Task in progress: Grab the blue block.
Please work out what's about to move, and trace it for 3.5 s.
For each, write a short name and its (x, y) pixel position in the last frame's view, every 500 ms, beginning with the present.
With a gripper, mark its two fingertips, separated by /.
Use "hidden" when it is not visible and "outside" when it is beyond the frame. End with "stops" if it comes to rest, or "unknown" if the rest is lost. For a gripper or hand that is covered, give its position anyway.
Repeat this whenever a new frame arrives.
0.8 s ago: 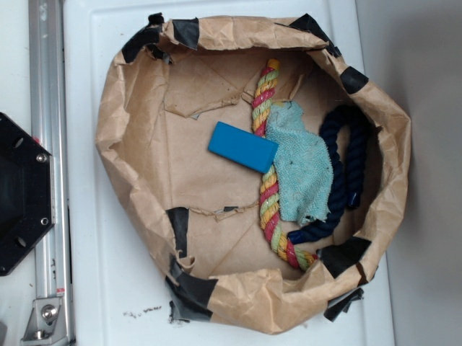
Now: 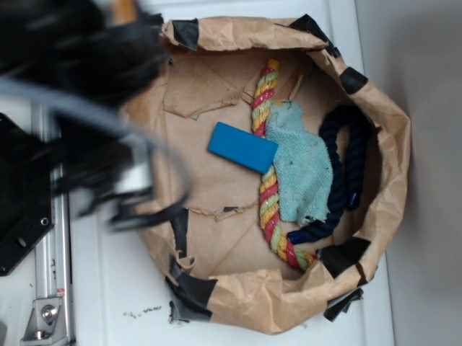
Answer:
blue block: (243, 147) (243, 147) (243, 147) (249, 159) (256, 171) (256, 170) (255, 167) (245, 165)
black robot gripper: (124, 63)/(105, 137) (217, 90)/(197, 157) (227, 102)/(207, 167) (227, 110)/(209, 174) (243, 119)/(224, 179) (258, 126)/(239, 183) (260, 142)/(245, 181) (250, 148)/(237, 179)

